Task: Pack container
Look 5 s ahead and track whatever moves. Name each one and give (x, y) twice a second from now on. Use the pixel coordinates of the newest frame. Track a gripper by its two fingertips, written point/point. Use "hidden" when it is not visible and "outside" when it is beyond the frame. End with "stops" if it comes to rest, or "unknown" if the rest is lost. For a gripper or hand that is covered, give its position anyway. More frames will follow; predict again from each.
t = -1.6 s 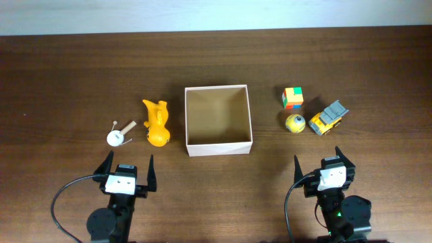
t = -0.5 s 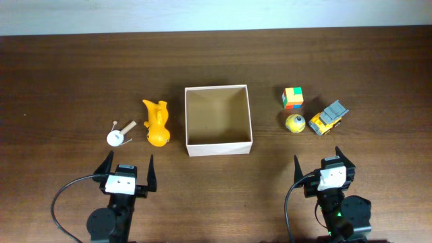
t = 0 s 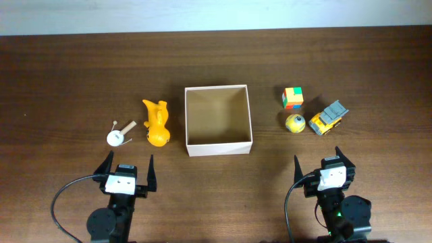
robot's right gripper: (298, 156)/(334, 149) (298, 156)/(334, 149) (281, 161)/(314, 143) (288, 121)/(323, 111) (276, 90)/(306, 95) (286, 75)/(319, 75) (277, 92)/(306, 90) (279, 100)/(306, 98) (284, 97)/(307, 97) (283, 101)/(302, 100) (286, 100)/(300, 99)

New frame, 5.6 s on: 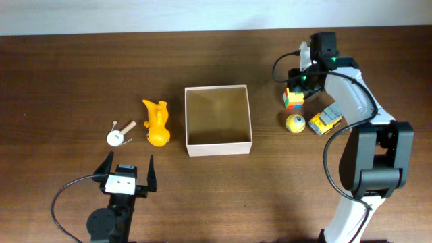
multicolored puzzle cube: (294, 98) (294, 99) (293, 99) (292, 99) (291, 92) (271, 79) (238, 73) (215, 98) (226, 107) (231, 104) (231, 111)
robot's right gripper: (289, 84)/(303, 84) (284, 86)/(306, 84) (284, 96)/(300, 94) (285, 99)/(298, 97) (285, 99)/(297, 98) (268, 61)/(279, 61) (224, 75)/(232, 75) (206, 97)/(219, 93) (217, 105)/(231, 104) (224, 100)/(238, 99) (223, 99)/(244, 98)

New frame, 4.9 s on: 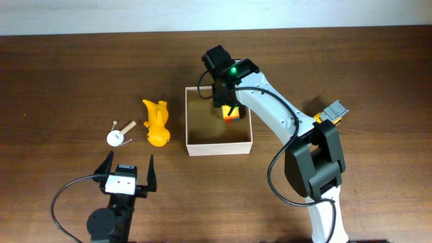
multicolored puzzle cube: (231, 111) (230, 113) (230, 113) (231, 113) (232, 113) (236, 113) (240, 113) hidden hidden (239, 107) (244, 107)
robot's right gripper: (223, 99)/(244, 98) (216, 100)/(224, 99) (205, 106)/(205, 106) (211, 110)/(211, 110) (223, 104)/(223, 104) (228, 102)/(228, 102) (224, 123)/(224, 123) (235, 120)/(235, 120) (238, 115)/(238, 115) (221, 108)/(221, 108) (230, 105)/(230, 105)

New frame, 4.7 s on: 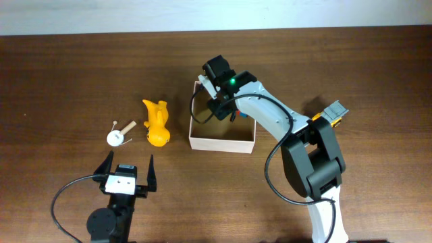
robot's right gripper: (222, 106)/(222, 106) (234, 106)/(234, 106) (232, 108)/(232, 108) (231, 78)/(233, 77) (273, 74)/(273, 74) (268, 90)/(268, 90) (259, 88)/(259, 88) (256, 88)/(256, 88) (255, 88)/(255, 88) (270, 82)/(300, 81) (321, 84)/(349, 100)

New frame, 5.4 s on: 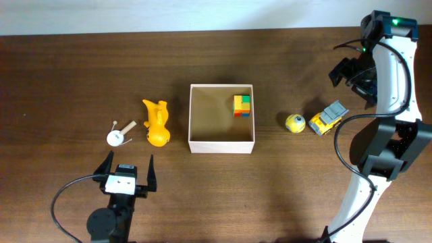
yellow and grey toy dump truck: (328, 117) (328, 117) (325, 116) (324, 115) (323, 115) (320, 113) (312, 103) (289, 90) (248, 92) (218, 106) (208, 112)
yellow ball with eye print: (295, 124) (295, 124) (295, 124) (295, 124) (295, 124) (292, 123) (288, 126) (289, 131) (288, 129) (285, 126) hidden
robot's right gripper: (337, 87)/(364, 106) (324, 103)/(348, 122) (315, 108)/(333, 122) (314, 106)/(333, 118) (317, 108)/(330, 115) (313, 109)/(327, 115) (305, 94)/(319, 100) (281, 74)/(289, 80) (230, 83)/(238, 87) (204, 100)/(217, 100) (198, 102)/(214, 102)

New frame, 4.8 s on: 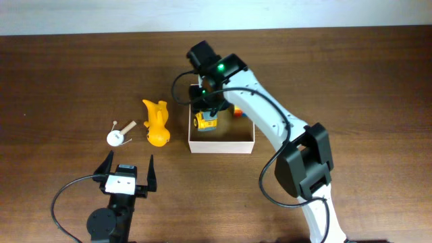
yellow and grey toy dump truck: (206, 115) (211, 107) (207, 108) (205, 109) (209, 115) stops
robot's right gripper: (194, 108)/(210, 106) (201, 97)/(216, 98) (198, 99)/(213, 100) (194, 99)/(213, 100) (194, 99)/(213, 100) (204, 114)/(223, 112) (205, 116)/(224, 111) (207, 117)/(224, 108) (205, 118)/(221, 106) (205, 118)/(220, 106) (211, 113)/(225, 101)

